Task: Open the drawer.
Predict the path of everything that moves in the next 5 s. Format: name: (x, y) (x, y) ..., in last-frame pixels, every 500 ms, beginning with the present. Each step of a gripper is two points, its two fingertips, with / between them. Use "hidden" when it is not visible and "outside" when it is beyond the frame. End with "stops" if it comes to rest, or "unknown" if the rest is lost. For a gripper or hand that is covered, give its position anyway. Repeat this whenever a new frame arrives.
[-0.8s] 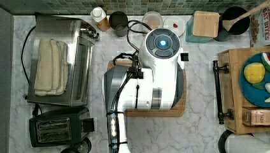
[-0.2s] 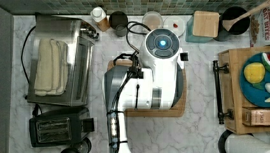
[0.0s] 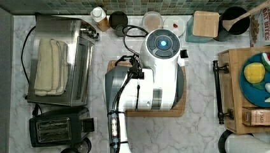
wooden drawer with black handle: (247, 90) (247, 90) (247, 90) (247, 90) (247, 90) (247, 90) (247, 90) (247, 90) (246, 90) (244, 90) (242, 91)
gripper: (159, 78)/(140, 66) (163, 78)/(142, 75) (174, 83)/(154, 86) (191, 82)/(170, 85) (209, 80)/(188, 84) (221, 92)/(202, 96) (225, 100)/(207, 103) (226, 96)/(208, 97) (226, 95)/(209, 97) (225, 91)/(208, 90) (223, 91)/(205, 89)

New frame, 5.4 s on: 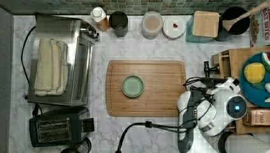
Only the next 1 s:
wooden drawer with black handle: (240, 91) (219, 93) (207, 94)
gripper: (214, 90)/(196, 89) (191, 91)/(174, 88) (177, 91)/(160, 90)

